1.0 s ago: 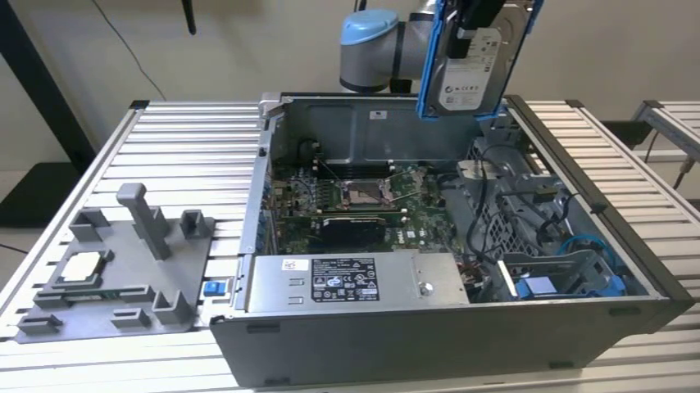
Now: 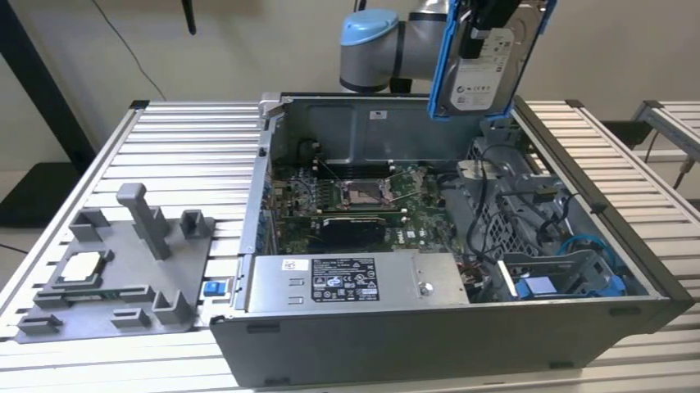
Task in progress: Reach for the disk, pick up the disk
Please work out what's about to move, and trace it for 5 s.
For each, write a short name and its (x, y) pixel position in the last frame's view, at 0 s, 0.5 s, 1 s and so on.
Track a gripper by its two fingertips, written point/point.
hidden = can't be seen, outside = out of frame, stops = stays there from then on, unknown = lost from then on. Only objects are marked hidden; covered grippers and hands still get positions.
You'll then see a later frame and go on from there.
hard disk in blue caddy: (488, 52) (494, 52) (501, 52) (507, 52) (514, 52) (517, 53) stops
gripper: (466, 57)/(466, 57) (474, 56)/(474, 56) (484, 56)/(484, 56) (490, 56)/(490, 56) stops

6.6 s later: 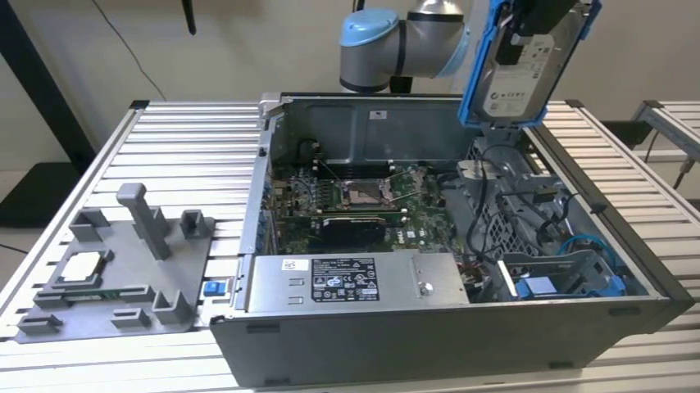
hard disk in blue caddy: (526, 60) (529, 63) (532, 65) (536, 68) (540, 73) (545, 79) (549, 83) (554, 89) (560, 96) (564, 100) (571, 107)
gripper: (500, 61)/(500, 61) (502, 63)/(502, 63) (505, 67)/(505, 67) (509, 71)/(509, 71) (512, 75)/(512, 75) (515, 79)/(515, 79) (519, 84)/(519, 84) (523, 90)/(523, 90) (529, 96)/(529, 96) (533, 100)/(533, 100) (538, 105)/(538, 105)

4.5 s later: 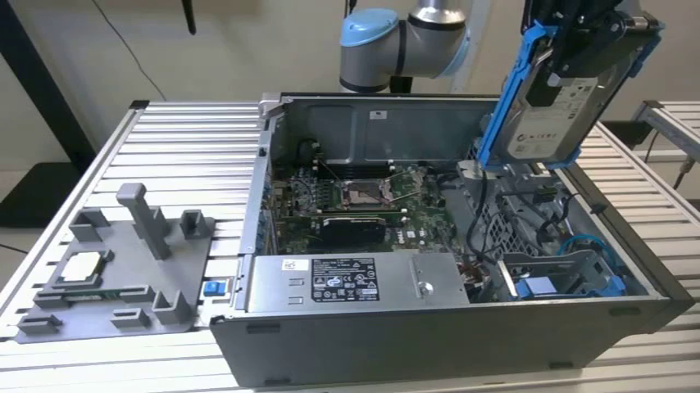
hard disk in blue caddy: (564, 100) (571, 107) (577, 114) (586, 123) (594, 133) (600, 142) (605, 151) (611, 160) (618, 168) (625, 176) (627, 183)
gripper: (533, 100)/(533, 100) (538, 105)/(538, 105) (544, 111)/(544, 111) (553, 120)/(553, 120) (564, 130)/(564, 130) (571, 138)/(571, 138) (575, 148)/(575, 148) (579, 155)/(579, 155) (587, 163)/(587, 163) (594, 171)/(594, 171) (595, 179)/(595, 179)

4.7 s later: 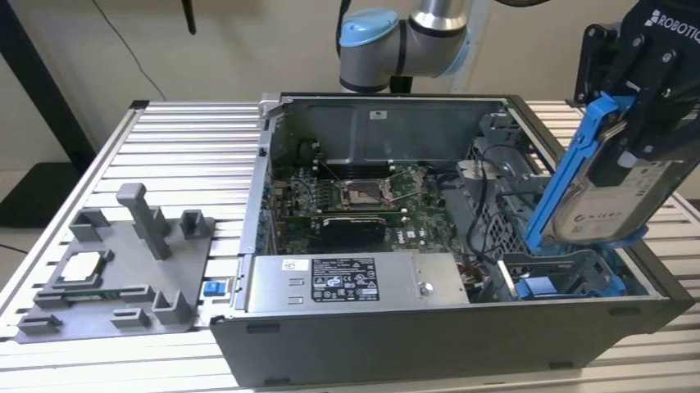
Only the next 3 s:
hard disk in blue caddy: (628, 179) (627, 186) (626, 192) (625, 194) (626, 199) (629, 204) (629, 206)
gripper: (596, 174)/(596, 174) (594, 182)/(594, 182) (592, 185)/(592, 185) (591, 187)/(591, 187) (595, 192)/(595, 192) (597, 197)/(597, 197) (597, 198)/(597, 198)

